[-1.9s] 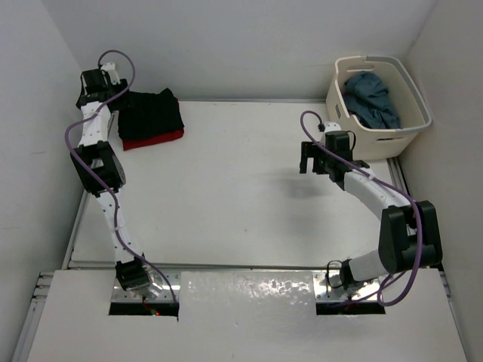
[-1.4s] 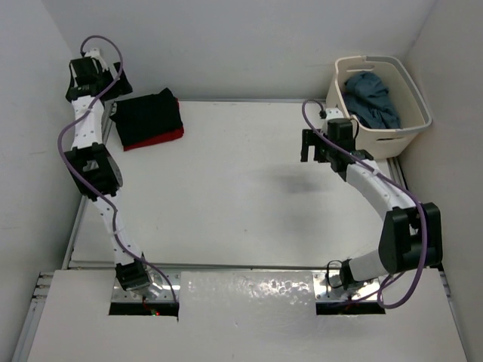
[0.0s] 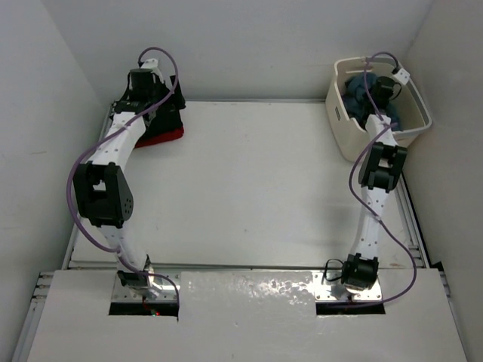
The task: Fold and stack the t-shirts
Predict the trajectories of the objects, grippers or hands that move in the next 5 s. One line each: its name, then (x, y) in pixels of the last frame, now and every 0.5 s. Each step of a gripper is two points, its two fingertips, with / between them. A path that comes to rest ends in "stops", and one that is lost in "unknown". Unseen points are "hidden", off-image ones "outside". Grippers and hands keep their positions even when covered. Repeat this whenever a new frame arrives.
blue-grey t-shirt: (370, 103) (362, 82) (300, 102) (234, 156) (232, 200) (232, 201) (232, 201) (233, 198) (245, 178) (263, 191) (280, 204)
robot's left gripper: (160, 104)/(184, 100) (165, 103)/(189, 101) (165, 115)/(188, 111) (157, 140)/(180, 132) (165, 196)/(186, 184) (174, 192)/(193, 181) (189, 170)/(189, 170) (183, 157)/(183, 157) (162, 106)/(162, 106) (99, 53)/(99, 53) (150, 191)/(150, 191)
robot's right gripper: (374, 87)/(374, 87) (379, 52)/(379, 52) outside (301, 92)/(317, 92) (284, 163)/(308, 159) (261, 199)/(282, 189) (250, 172)/(270, 171) (265, 172)/(265, 172) (313, 125)/(313, 125) (366, 73)/(366, 73) (365, 176)/(368, 177)

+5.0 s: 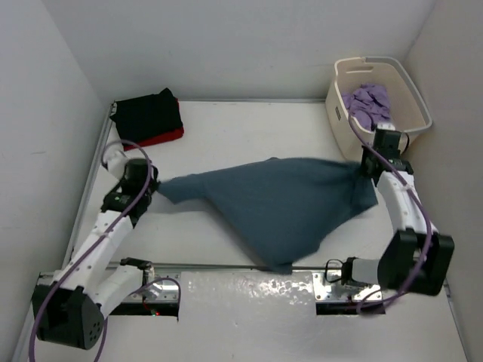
blue-grey t-shirt: (281, 203) (276, 215) (272, 209) (267, 187) (264, 154) (264, 154) (264, 154) (264, 154) (264, 154) (264, 153) (238, 140)
robot's left gripper: (148, 181)/(148, 181) (152, 223)/(173, 205) (204, 194)/(226, 186) (228, 171)/(248, 165) (213, 153)/(234, 147) (169, 214)/(191, 202) (179, 203)/(194, 194) (189, 200)/(189, 200) (187, 200)/(187, 200) (186, 195)/(186, 195) (177, 123)/(177, 123)
robot's right gripper: (366, 168)/(367, 168) (339, 171)/(365, 179) (316, 207)/(340, 212) (302, 165)/(324, 168) (287, 137)/(308, 136) (290, 182)/(314, 179) (300, 202)/(324, 201) (300, 207)/(324, 207) (297, 210)/(321, 209) (306, 203)/(308, 203) (328, 145)/(328, 145)

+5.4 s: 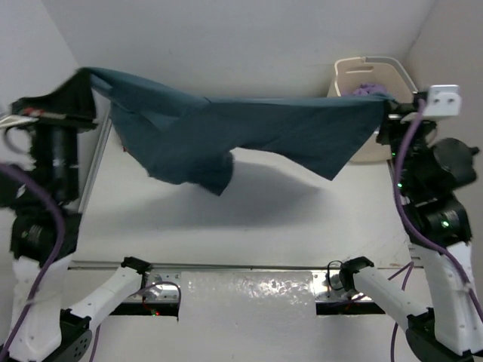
blue-grey t-shirt: (219, 130) (218, 160) (239, 192) (245, 200) (246, 196) (246, 197) (246, 201) stops
robot's left gripper: (89, 66)/(89, 66) outside (178, 65)/(178, 65) (209, 113)/(209, 113) (203, 112)/(203, 112) (185, 123)/(185, 123) (177, 154)/(177, 154) (180, 194)/(180, 194) (172, 205)/(193, 195) (190, 164)/(211, 154) (194, 153)/(213, 144)
robot's right gripper: (389, 97)/(389, 97) (418, 92)/(418, 92) (337, 118)/(337, 118) (317, 135)/(317, 135) (321, 135)/(321, 135) (332, 141)/(332, 141) (334, 148)/(334, 148) (335, 160)/(335, 160) (327, 168)/(348, 168) (304, 154)/(327, 155) (305, 151)/(326, 156)

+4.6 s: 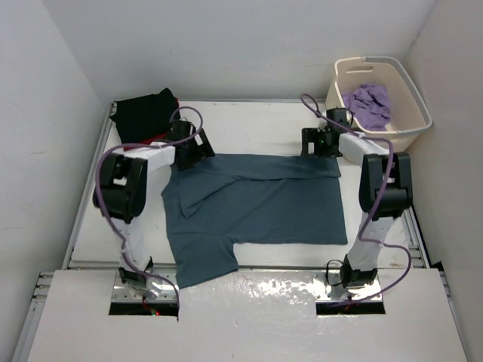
blue-grey t-shirt: (245, 207) (246, 203) (246, 200) (245, 198) (244, 196) (244, 195) (244, 195) (244, 195) (247, 192) (248, 192) (247, 186)
robot's left gripper: (193, 164)/(213, 155) (193, 153)/(213, 144) (192, 143)/(211, 133) (183, 145)/(205, 137) (179, 208)/(203, 198) (176, 260)/(198, 254) (180, 264)/(194, 261) (191, 258)/(191, 258) (193, 236)/(193, 236) (195, 233)/(195, 233) (201, 216)/(201, 216)
robot's right gripper: (303, 154)/(325, 156) (307, 151)/(328, 156) (308, 148)/(329, 155) (299, 142)/(322, 144) (321, 183)/(345, 191) (325, 194)/(350, 202) (326, 196)/(351, 205) (331, 207)/(356, 217) (326, 228)/(347, 237) (330, 233)/(336, 236) (332, 221)/(332, 221)

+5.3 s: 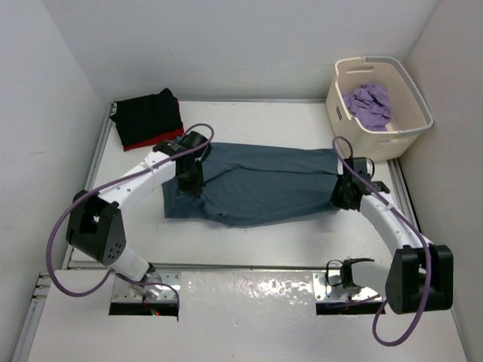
blue-grey t-shirt: (247, 182) (251, 174) (254, 170) stops
robot's left gripper: (198, 195)/(198, 195) (193, 168)/(193, 168) (192, 146)/(192, 146) (191, 138)/(195, 138) (181, 138)/(202, 133) (203, 156)/(223, 151) (206, 143)/(225, 138) (203, 129)/(222, 124) (195, 135)/(215, 129) (199, 172)/(218, 166) (199, 173)/(218, 166)
robot's right gripper: (333, 202)/(333, 202) (339, 184)/(339, 184) (337, 174)/(337, 174) (333, 161)/(341, 164) (315, 149)/(338, 158) (291, 163)/(314, 168) (290, 168)/(312, 173) (292, 165)/(315, 169) (291, 164)/(314, 168) (289, 163)/(311, 166) (284, 160)/(306, 163)

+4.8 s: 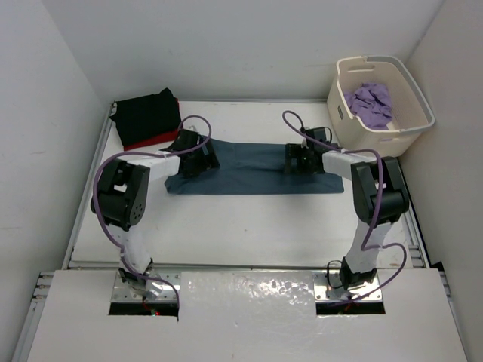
blue-grey t-shirt: (253, 167) (253, 167) (253, 167) (256, 165) (253, 171) (251, 172) (251, 172) (251, 172) (251, 172) (251, 172) (253, 183)
robot's left gripper: (200, 173)/(218, 166) (197, 173)/(216, 166) (199, 151)/(219, 143) (222, 129)/(240, 123) (267, 119)/(282, 115) (267, 116)/(281, 111) (261, 104)/(279, 100) (221, 190)/(242, 185) (218, 240)/(235, 237) (233, 241)/(233, 241) (227, 255)/(227, 255)
robot's right gripper: (285, 168)/(307, 171) (288, 144)/(311, 148) (299, 153)/(322, 156) (297, 178)/(320, 183) (248, 233)/(267, 223) (240, 239)/(257, 228) (253, 226)/(272, 213) (274, 243)/(294, 237) (274, 240)/(291, 238) (282, 244)/(282, 244) (283, 260)/(283, 260)

